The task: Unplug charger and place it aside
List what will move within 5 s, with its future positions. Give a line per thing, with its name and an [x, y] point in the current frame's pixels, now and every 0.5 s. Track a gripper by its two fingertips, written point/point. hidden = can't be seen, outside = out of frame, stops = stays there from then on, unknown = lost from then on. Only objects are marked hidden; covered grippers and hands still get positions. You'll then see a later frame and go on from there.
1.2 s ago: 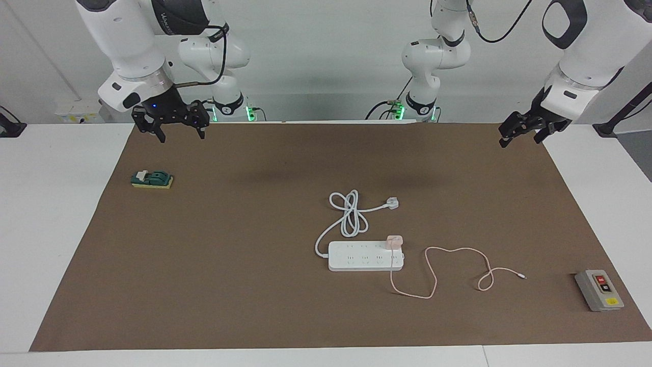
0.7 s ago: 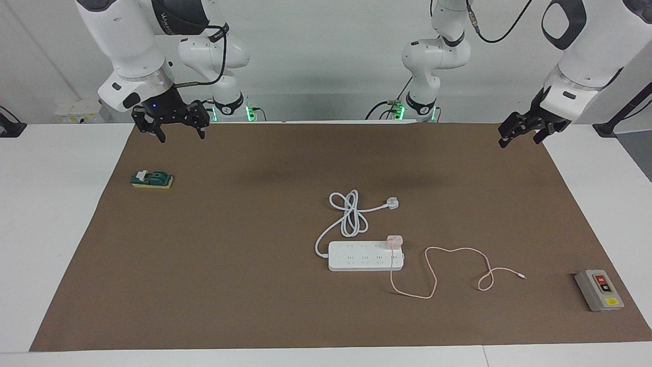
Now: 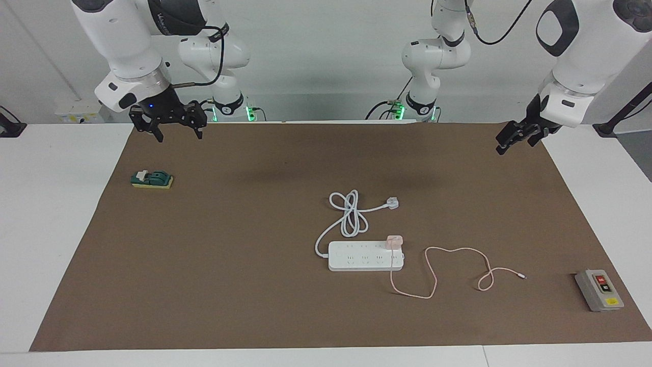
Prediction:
pink charger with cable: [394, 242] [394, 242] [394, 242] [394, 242] [394, 242] [394, 242] [394, 241] [395, 239] [421, 227] [479, 204] [510, 195]
robot's left gripper: [502, 151]/[531, 143] [470, 187]/[489, 168] [446, 225]/[450, 197] [430, 252]/[425, 223] [411, 255]/[406, 228] [401, 255]/[396, 228] [399, 250]/[397, 237] [399, 248]/[397, 240] [422, 241]/[420, 233] [490, 209]/[490, 200] [516, 202]/[519, 195]
robot's right gripper: [163, 139]/[199, 136] [198, 146]/[228, 151] [270, 176]/[286, 194] [317, 209]/[321, 236] [331, 227]/[336, 254] [339, 238]/[344, 265] [339, 243]/[345, 270] [340, 245]/[344, 270] [340, 245]/[344, 270] [340, 244]/[345, 271] [322, 234]/[328, 263]

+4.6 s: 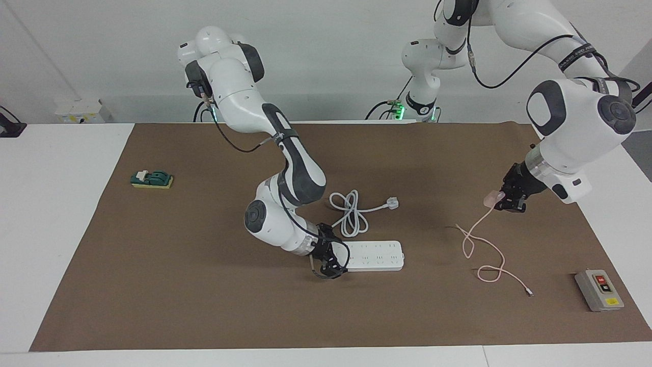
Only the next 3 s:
pink charger with cable: [493, 199] [514, 194] [492, 206] [479, 213] stops
robot's left gripper: [499, 207]/[500, 198] [518, 203]/[521, 195] [515, 206]/[527, 187] [522, 189]/[543, 176] [509, 143]/[537, 138] [502, 144]/[533, 140] [502, 144]/[534, 141]
robot's right gripper: [340, 244]/[345, 270] [307, 226]/[314, 254] [222, 193]/[249, 203] [165, 174]/[202, 174] [154, 145]/[191, 144] [148, 141]/[186, 138] [151, 139]/[188, 137]

